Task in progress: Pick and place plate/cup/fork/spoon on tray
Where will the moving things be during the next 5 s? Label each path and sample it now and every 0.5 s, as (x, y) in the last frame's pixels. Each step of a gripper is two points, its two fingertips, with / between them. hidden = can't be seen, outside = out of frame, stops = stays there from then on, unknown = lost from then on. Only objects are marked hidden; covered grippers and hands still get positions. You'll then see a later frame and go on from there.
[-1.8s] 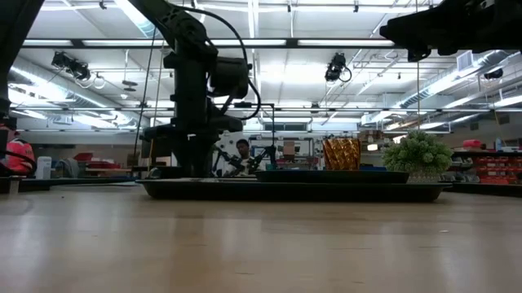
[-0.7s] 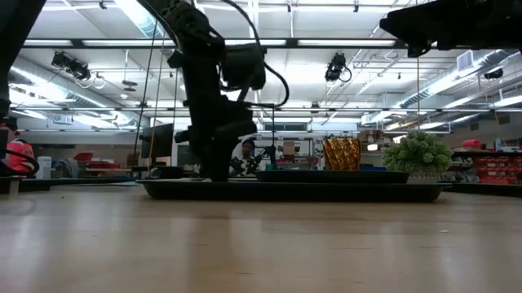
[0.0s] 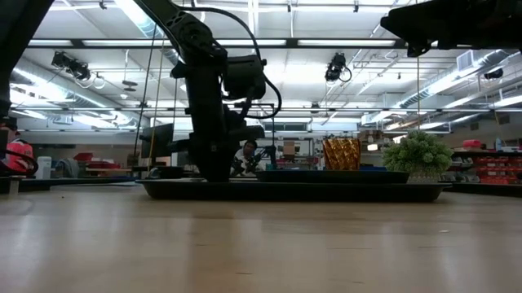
robot's left gripper: (218, 190)/(225, 190) (224, 189)/(225, 189) (225, 189)/(227, 189) (223, 186)/(228, 186) (221, 182)/(232, 181) (236, 111)/(239, 109) (247, 62)/(247, 62) (245, 55)/(245, 55) (245, 55)/(245, 55) (245, 55)/(245, 55) (240, 57)/(240, 57)
robot's right gripper: (396, 40)/(388, 45) (404, 32)/(394, 38) (405, 33)/(395, 39) (405, 33)/(394, 39) (402, 37)/(393, 43) (403, 56)/(393, 60) (392, 93)/(387, 97) (384, 97)/(383, 102) stops

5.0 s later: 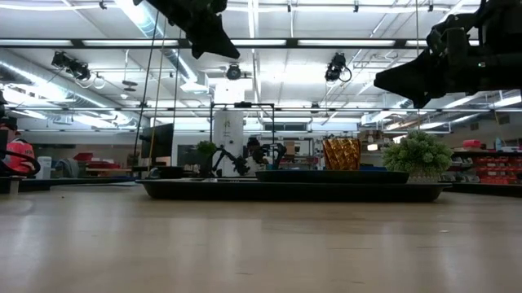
robot's left gripper: (240, 57)/(240, 57) (224, 17)/(224, 17) (216, 11)/(216, 11) (187, 44)/(187, 44) (169, 69)/(169, 69) (150, 100)/(150, 100) (144, 67)/(144, 67) (142, 63)/(142, 63) stops
robot's right gripper: (384, 97)/(383, 102) (384, 98)/(383, 102) (384, 98)/(383, 102) (384, 99)/(383, 103) (384, 99)/(383, 103) (384, 99)/(383, 103) (384, 99)/(383, 103) (385, 96)/(383, 101) (405, 162)/(402, 162) (402, 155)/(399, 156) (402, 155)/(399, 156)

